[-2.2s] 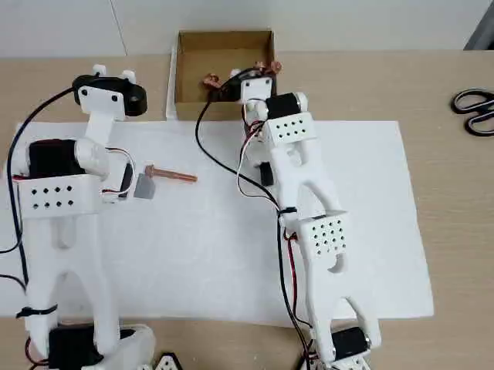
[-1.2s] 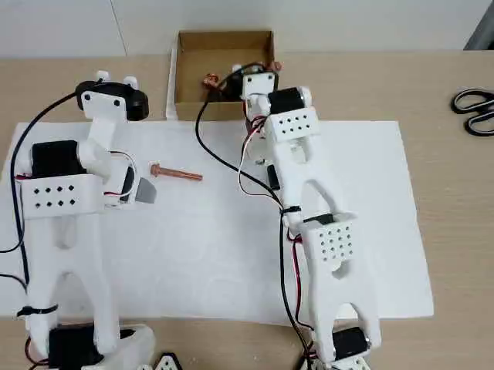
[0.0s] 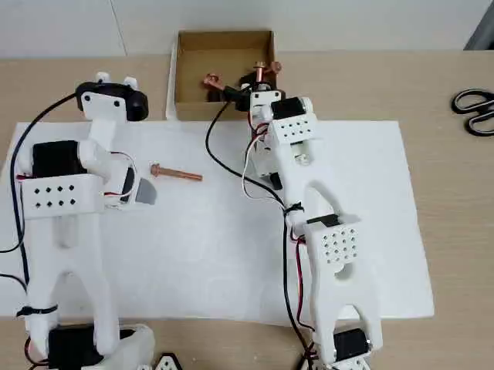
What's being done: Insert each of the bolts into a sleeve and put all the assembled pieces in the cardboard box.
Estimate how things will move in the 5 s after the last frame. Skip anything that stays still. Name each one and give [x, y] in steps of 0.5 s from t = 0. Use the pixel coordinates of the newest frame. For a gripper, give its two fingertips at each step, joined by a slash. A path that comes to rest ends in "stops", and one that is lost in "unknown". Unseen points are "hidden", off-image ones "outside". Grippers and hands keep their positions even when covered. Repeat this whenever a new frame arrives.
copper bolt: [176, 173] [176, 173] [176, 173] [176, 173] [176, 173] [175, 178] [172, 183] [164, 184] [154, 185] [152, 183] [147, 200]
left gripper: [110, 182]/[154, 189] [110, 171]/[157, 171] [139, 171]/[176, 171] [151, 176]/[182, 170] [153, 177]/[172, 168] [158, 183]/[173, 173] [159, 181]/[167, 175] [156, 176]/[165, 175] [151, 170]/[163, 176] [150, 170]/[159, 177] [145, 183]/[156, 188]

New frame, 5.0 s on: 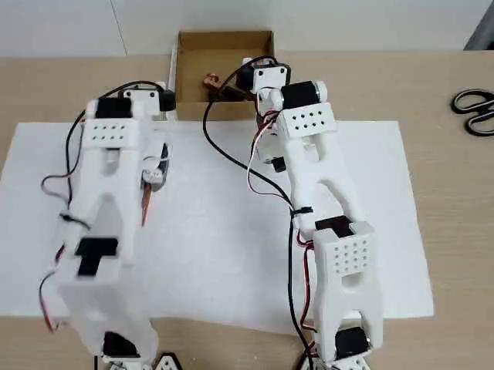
copper bolt: [147, 200] [126, 232] [109, 238] [97, 185] [107, 145] [126, 134] [129, 144] [158, 138] [208, 133] [236, 143] [244, 152]
left gripper: [145, 183]/[156, 188] [126, 213]/[138, 216] [105, 223]/[119, 225] [90, 184]/[105, 184] [99, 144]/[115, 144] [118, 133]/[134, 134] [120, 143]/[138, 144] [149, 137]/[166, 137] [200, 133]/[217, 131] [228, 142]/[245, 141] [236, 151]/[253, 151]
right gripper: [268, 156]/[280, 153] [268, 156]/[280, 153] [268, 156]/[280, 153] [268, 151]/[280, 148] [275, 124]/[289, 120] [288, 122]/[304, 117] [292, 156]/[308, 150] [281, 173]/[297, 167] [257, 187]/[272, 181] [249, 198]/[263, 191] [249, 198]/[264, 192]

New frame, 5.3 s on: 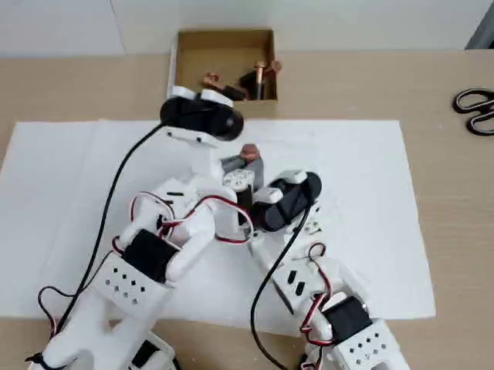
copper bolt: [249, 158] [248, 180] [245, 191] [255, 197] [287, 156] hidden hidden hidden [239, 80] stops
left gripper: [241, 157]/[257, 156] [239, 180]/[256, 182] [235, 191]/[252, 193] [193, 176]/[248, 177] [139, 162]/[191, 160] [116, 164]/[169, 156] [108, 165]/[161, 157] [109, 166]/[162, 158] [111, 169]/[163, 165] [96, 175]/[153, 170] [99, 177]/[153, 172]
right gripper: [249, 199]/[264, 192] [248, 200]/[262, 193] [242, 203]/[256, 196] [249, 202]/[264, 195] [279, 161]/[294, 156] [246, 85]/[259, 80] [231, 68]/[244, 65] [231, 76]/[249, 71] [241, 45]/[275, 39] [257, 36]/[313, 26] [301, 140]/[360, 129]

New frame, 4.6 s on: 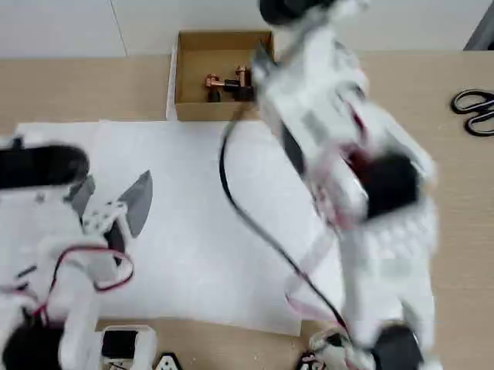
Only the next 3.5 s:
left gripper: [91, 176]/[149, 170] [101, 177]/[154, 173] [120, 186]/[165, 181] [131, 202]/[171, 206] [133, 205]/[172, 210] stops
right gripper: [260, 40]/[320, 28] [312, 165]/[370, 154] [335, 166]/[381, 176] [327, 201]/[366, 207] [324, 218]/[363, 225] stops

